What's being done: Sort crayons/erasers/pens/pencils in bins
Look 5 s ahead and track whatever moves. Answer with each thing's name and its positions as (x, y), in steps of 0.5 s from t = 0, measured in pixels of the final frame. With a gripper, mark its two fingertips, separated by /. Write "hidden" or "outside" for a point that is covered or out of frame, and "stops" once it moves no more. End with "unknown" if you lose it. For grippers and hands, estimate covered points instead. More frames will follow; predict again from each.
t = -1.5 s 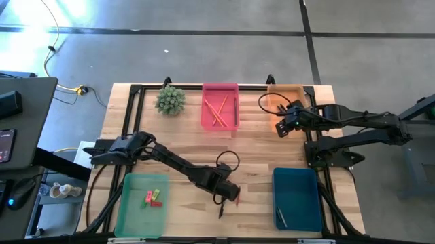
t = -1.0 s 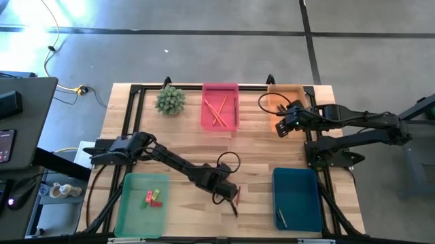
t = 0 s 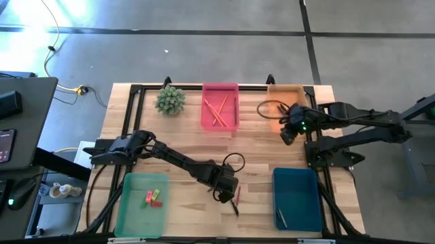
gray crayon: (215, 187) (220, 191) (225, 195) (241, 194) (260, 180) (268, 173) (272, 169) (273, 169) (274, 170) (276, 171) hidden
robot's left gripper: (219, 187)/(219, 187) (222, 190)/(222, 190) (231, 194)/(231, 194) (251, 189)/(251, 189) (269, 175)/(269, 175) (276, 164)/(276, 164) (279, 160)/(279, 160) (279, 160)/(279, 160) (278, 158)/(278, 160) (272, 155)/(273, 158) (271, 153)/(272, 155)
robot's right gripper: (281, 129)/(284, 126) (287, 145)/(290, 141) (283, 165)/(284, 160) (288, 178)/(288, 174) (284, 183)/(285, 179) (274, 176)/(275, 173) (269, 168)/(271, 164) (270, 167)/(270, 166) (271, 170)/(272, 169) (277, 174)/(277, 174) (288, 175)/(289, 175)

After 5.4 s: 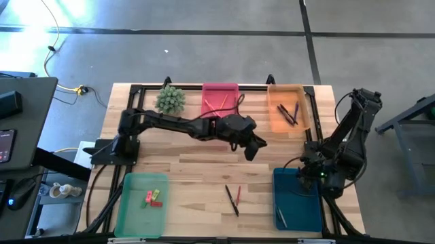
robot's left gripper: (266, 144)/(267, 146) (246, 137)/(247, 139) (229, 158)/(231, 160) (220, 165)/(222, 168) (220, 167)/(221, 169) (218, 165)/(219, 168) (203, 159)/(203, 161) (195, 157)/(196, 160) (194, 153)/(195, 155) (173, 143)/(174, 146) (173, 130)/(173, 131)
robot's right gripper: (296, 174)/(296, 174) (302, 177)/(302, 176) (299, 187)/(300, 187) (296, 204)/(297, 204) (291, 206)/(296, 204) (291, 200)/(296, 198) (281, 192)/(287, 190) (261, 178)/(266, 175) (247, 182)/(251, 175) (244, 186)/(249, 181) (228, 180)/(234, 177)

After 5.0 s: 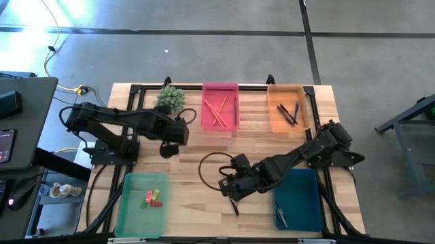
robot's right gripper: (228, 180)/(234, 177) (211, 177)/(216, 175) (205, 171)/(208, 169) (220, 176)/(223, 174) (224, 179)/(227, 177) (221, 180)/(229, 176) (225, 190)/(231, 186) (228, 197)/(234, 193) (229, 197)/(234, 195) (231, 195)/(232, 195) (228, 195)/(229, 194)

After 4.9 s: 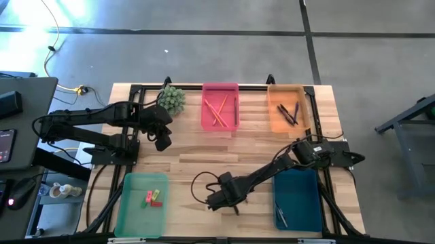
black pen: (232, 199) hidden hidden hidden hidden hidden hidden hidden (274, 106) (274, 110) (273, 115)
robot's left gripper: (171, 133)/(171, 133) (170, 133)/(171, 134) (170, 131)/(172, 135) (170, 131)/(172, 135) (170, 131)/(172, 135) (176, 129)/(178, 132) (184, 122)/(186, 125) (184, 119)/(187, 122) (189, 108)/(192, 112) (189, 94)/(192, 98) (186, 88)/(188, 93)
robot's right gripper: (230, 195)/(231, 195) (223, 184)/(224, 184) (226, 164)/(227, 164) (225, 150)/(226, 149) (253, 130)/(254, 130) (281, 105)/(281, 105) (283, 99)/(283, 99) (281, 96)/(282, 96) (279, 106)/(280, 105) (277, 110)/(282, 109) (265, 100)/(270, 100)

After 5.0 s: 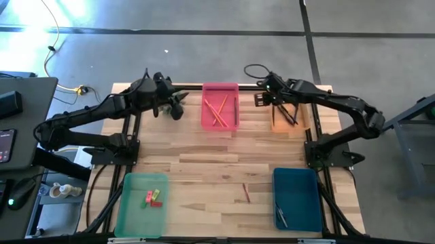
robot's left gripper: (186, 88)/(188, 93) (186, 96)/(188, 101) (188, 106)/(189, 111) (184, 110)/(185, 115) (178, 125)/(180, 129) (169, 133)/(170, 138) (164, 135)/(165, 139) stops
robot's right gripper: (265, 100)/(270, 100) (244, 100)/(249, 99) (230, 103)/(235, 101) (226, 109)/(230, 108) (218, 124)/(222, 121) (215, 148)/(220, 144) (224, 172)/(229, 169) (234, 190)/(240, 187) (246, 194)/(251, 191) stops

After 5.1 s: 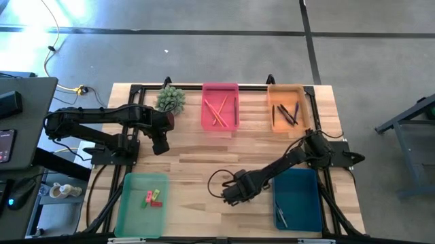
red crayon: (246, 192) (250, 194) (255, 195) (262, 197) hidden hidden hidden (283, 203) (281, 203) (277, 204) (277, 204)
robot's left gripper: (163, 136)/(165, 140) (163, 136)/(165, 140) (165, 137)/(167, 141) (169, 140)/(171, 144) (169, 142)/(171, 146) (169, 142)/(171, 146) (170, 143)/(171, 148) (180, 153)/(180, 157) (174, 150)/(174, 150) (173, 150)/(173, 150) (170, 146)/(170, 146)
robot's right gripper: (247, 194)/(250, 192) (249, 195)/(249, 194) (247, 197)/(247, 197) (271, 184)/(271, 184) (284, 196)/(284, 196) (284, 207)/(285, 206) (277, 204)/(285, 203) (262, 182)/(268, 180) (256, 160)/(261, 157) (250, 143)/(255, 139) (252, 126)/(257, 123)

